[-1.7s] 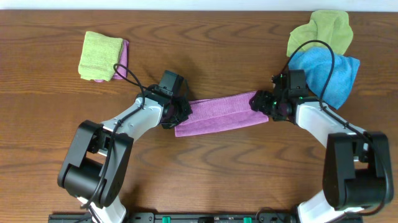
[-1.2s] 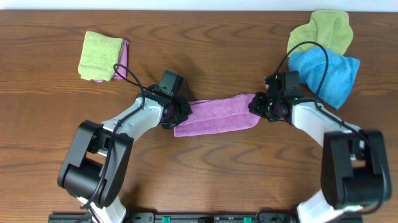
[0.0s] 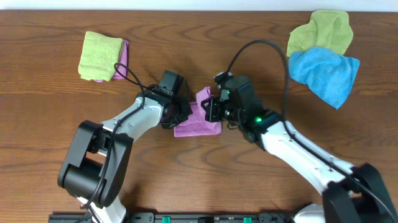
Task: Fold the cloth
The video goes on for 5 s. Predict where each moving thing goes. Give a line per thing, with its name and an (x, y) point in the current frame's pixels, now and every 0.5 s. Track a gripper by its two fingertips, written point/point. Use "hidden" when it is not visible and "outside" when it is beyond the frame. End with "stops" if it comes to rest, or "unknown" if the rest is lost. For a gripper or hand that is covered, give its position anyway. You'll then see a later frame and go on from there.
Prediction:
purple cloth: (198, 118) (196, 118) (195, 118) (193, 118) (193, 118) (193, 118) (193, 118) (193, 118) (194, 117) (198, 113) (194, 94)
robot's left gripper: (186, 117)/(186, 117) (171, 104)/(171, 104) (158, 101)/(158, 101) (156, 101)/(156, 101) (135, 119)/(156, 101) (148, 130)/(166, 112) (160, 142)/(175, 124) (168, 141)/(183, 122) (169, 139)/(184, 121) (176, 134)/(189, 117) (194, 108)/(194, 108)
robot's right gripper: (202, 104)/(202, 104) (197, 104)/(197, 104) (189, 107)/(190, 107) (175, 108)/(185, 106) (191, 102)/(215, 100) (241, 126)/(271, 120) (261, 156)/(292, 150) stops

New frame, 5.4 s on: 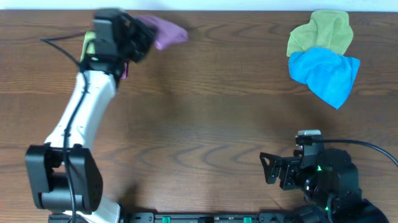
purple cloth: (161, 32) (108, 19) (107, 27) (105, 35) (103, 41) (103, 44) stops
robot's left gripper: (152, 28)/(152, 27) (105, 17)/(106, 17) (97, 27)/(97, 26) (100, 38)/(101, 38) (102, 54)/(106, 45) (96, 68)/(103, 55) (83, 69)/(99, 46) (91, 52)/(99, 43) (89, 63)/(93, 58) (88, 70)/(92, 65) (97, 72)/(98, 71)

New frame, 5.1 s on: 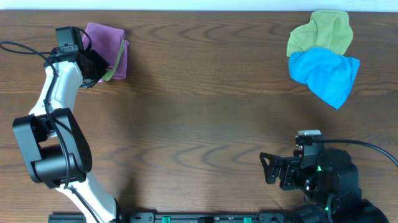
robot's left gripper: (101, 70)/(102, 70) (101, 53)/(101, 53) (116, 44)/(116, 44) (102, 46)/(102, 46) (100, 58)/(101, 58) (84, 71)/(109, 56) (70, 95)/(103, 82) (90, 143)/(120, 134) (97, 155)/(128, 152) (100, 158)/(132, 161) (100, 158)/(132, 161)

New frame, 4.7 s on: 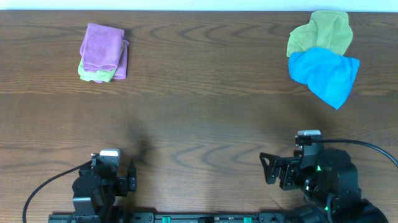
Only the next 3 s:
robot's right gripper: (262, 155)/(293, 153) (261, 155)/(292, 152) (276, 150)/(310, 148) (281, 156)/(314, 154) stops

